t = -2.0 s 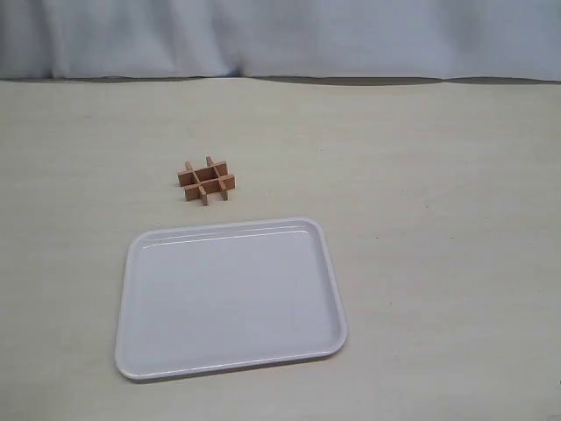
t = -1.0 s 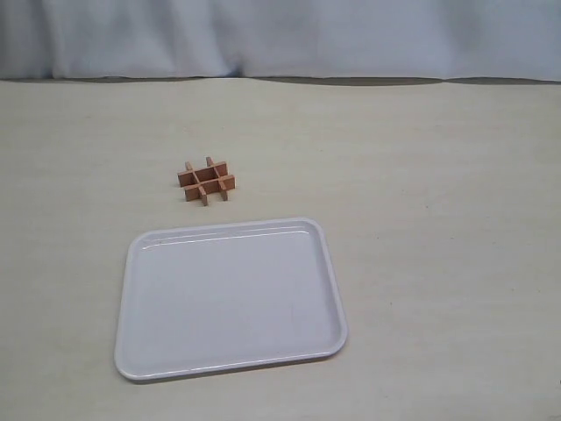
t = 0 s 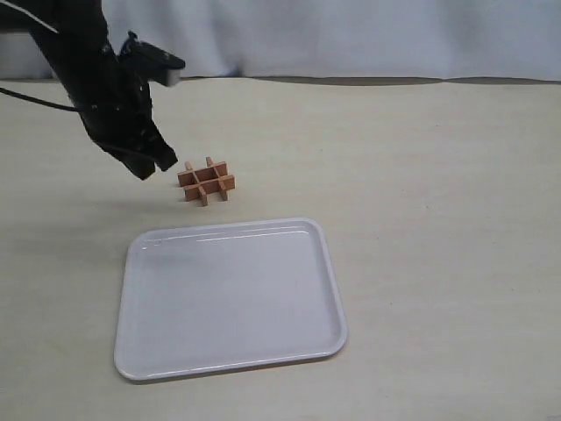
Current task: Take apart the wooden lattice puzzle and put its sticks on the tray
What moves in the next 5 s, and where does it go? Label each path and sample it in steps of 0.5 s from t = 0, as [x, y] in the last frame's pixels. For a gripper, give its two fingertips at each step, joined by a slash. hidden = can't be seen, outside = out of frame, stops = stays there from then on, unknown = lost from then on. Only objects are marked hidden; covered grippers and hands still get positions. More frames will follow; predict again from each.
notched wooden stick: [209, 187] [209, 187] [209, 187] [209, 187] [209, 187] [212, 187] [213, 185] [216, 182] [230, 165] [264, 190] [284, 229]
notched wooden stick: [202, 174] [202, 174] [202, 174] [202, 174] [202, 174] [204, 174] [205, 173] [206, 172] [219, 175] stops
notched wooden stick: [196, 183] [196, 183] [196, 183] [196, 183] [196, 183] [198, 183] [199, 182] [202, 182] [216, 187] hidden [216, 187]
notched wooden stick: [216, 179] [216, 179] [216, 179] [216, 179] [216, 179] [218, 178] [219, 177] [221, 175] [234, 179] [234, 179] hidden
robot's left gripper: [145, 175]/[145, 175] [153, 187]/[153, 187] [152, 161]/[173, 181] [168, 163]/[184, 181] [174, 182]/[184, 202] [182, 194]/[192, 213] [185, 182]/[195, 201] [198, 195]/[199, 198] [209, 178]/[210, 181] [238, 200]/[238, 203] [266, 255]/[266, 259]

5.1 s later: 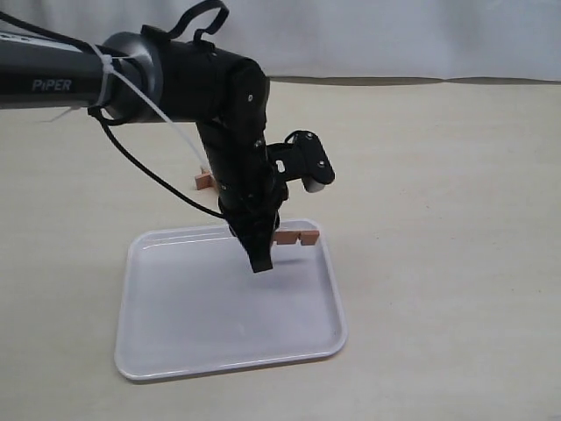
notched wooden stick: [288, 237] [284, 248] [280, 257] stops
notched wooden stick: [219, 175] [219, 175] [219, 175] [219, 175] [219, 175] [219, 175] [219, 175] [248, 187] [278, 198] [295, 215] [293, 238]
robot's left gripper: [265, 247]/[265, 251] [262, 242]/[265, 254] [239, 225]/[249, 263] [214, 132]/[233, 169] [153, 137]/[178, 163] [173, 158]/[195, 183] [189, 173]/[209, 197] [200, 189]/[201, 191] [195, 171]/[197, 173] [290, 252]/[292, 255] [270, 284]/[271, 287]

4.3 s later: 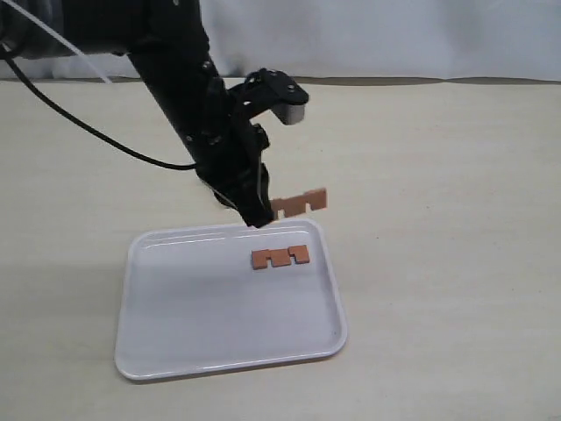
notched wooden stick: [295, 205] [294, 229] [292, 252] [291, 274] [290, 286] [289, 298] stops
notched wooden stick: [216, 187] [216, 187] [216, 187] [216, 187] [216, 187] [216, 187] [216, 187] [216, 187] [213, 188] [210, 190] [224, 218]
robot's left gripper: [265, 221]/[266, 224] [277, 278]/[278, 282] [270, 285]/[271, 288] [259, 275]/[264, 290] [241, 228]/[255, 263] [199, 117]/[234, 142] [184, 149]/[222, 162] [194, 157]/[232, 164] [198, 173]/[236, 179] [209, 187]/[216, 189] [216, 159]/[219, 160]

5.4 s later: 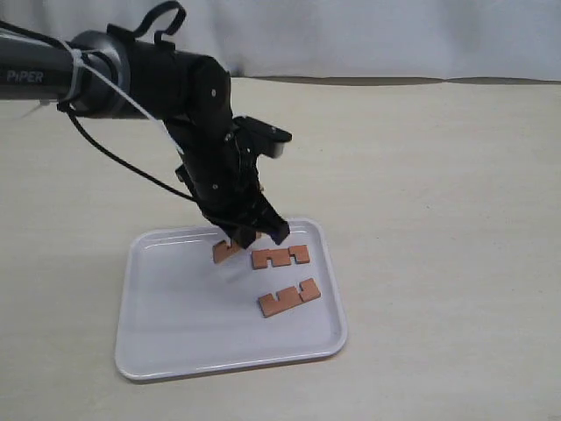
notched wooden stick: [237, 245] [230, 274] [231, 269] [226, 283] stops
robot's left gripper: [246, 241]/[248, 242] [240, 277]/[242, 278] [242, 270]/[245, 273] [231, 241]/[265, 271] [235, 114]/[279, 138] [226, 140]/[270, 148] [229, 158]/[273, 155] [222, 182]/[265, 180] [216, 153]/[261, 160] [224, 176]/[268, 181] [226, 175]/[269, 179]

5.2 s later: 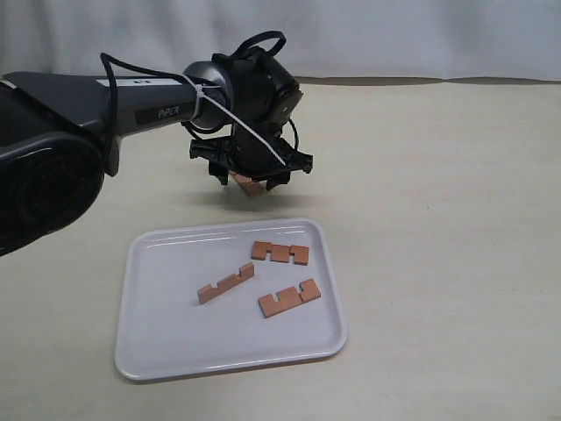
notched wooden stick: [245, 178] [245, 176] [245, 176] [245, 176] [245, 176] [245, 176] [239, 172] [209, 149] [171, 246] [177, 274] [177, 275]
robot's left gripper: [227, 180]/[269, 185] [252, 186]/[252, 186] [248, 168]/[252, 169] [234, 179]/[268, 186] [233, 183]/[267, 190] [229, 189]/[263, 196] [238, 186]/[256, 191] [191, 155]/[213, 165] [147, 264]/[167, 276] [147, 269]/[185, 292] [139, 213]/[172, 234]

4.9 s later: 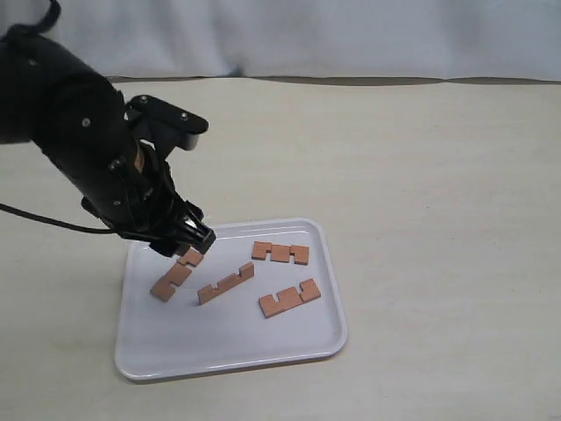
robot's left gripper: [139, 223]/[186, 251] [34, 196]/[34, 196] outside outside outside outside outside outside outside stops

